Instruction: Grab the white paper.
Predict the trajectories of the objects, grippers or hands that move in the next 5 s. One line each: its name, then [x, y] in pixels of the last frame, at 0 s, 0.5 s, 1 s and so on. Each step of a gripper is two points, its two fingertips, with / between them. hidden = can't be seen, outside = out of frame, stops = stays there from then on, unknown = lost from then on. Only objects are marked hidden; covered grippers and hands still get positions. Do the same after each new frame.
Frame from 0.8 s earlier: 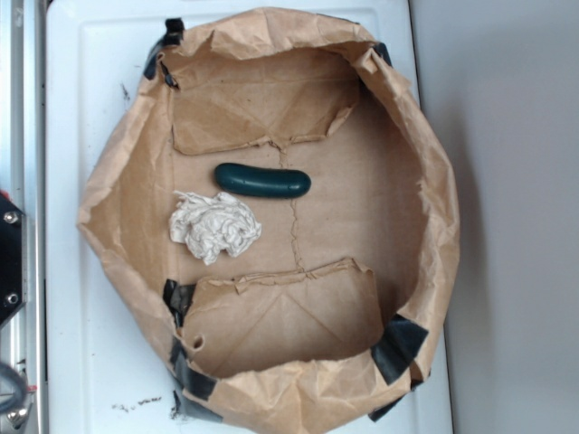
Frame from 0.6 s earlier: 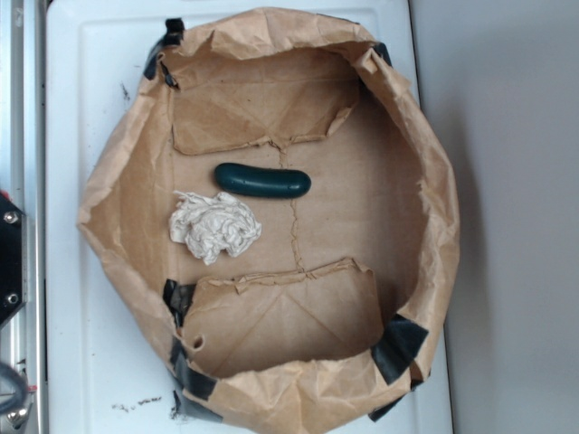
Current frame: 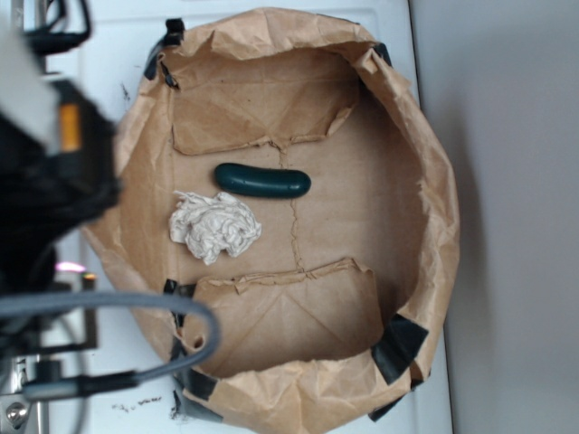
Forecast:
dark green toy cucumber: [262, 181] [262, 181] [262, 181] [261, 182] [260, 183] [261, 191] [259, 199] [256, 202] stops
black robot gripper: [86, 181]/[72, 294] [204, 162]/[183, 267] [220, 169]/[202, 257] [234, 179]/[217, 257] [248, 192]/[230, 264] [241, 185]/[225, 257] [215, 177]/[199, 255] [198, 166]/[186, 251] [194, 170]/[182, 252] [206, 186]/[194, 245] [209, 192]/[199, 238]

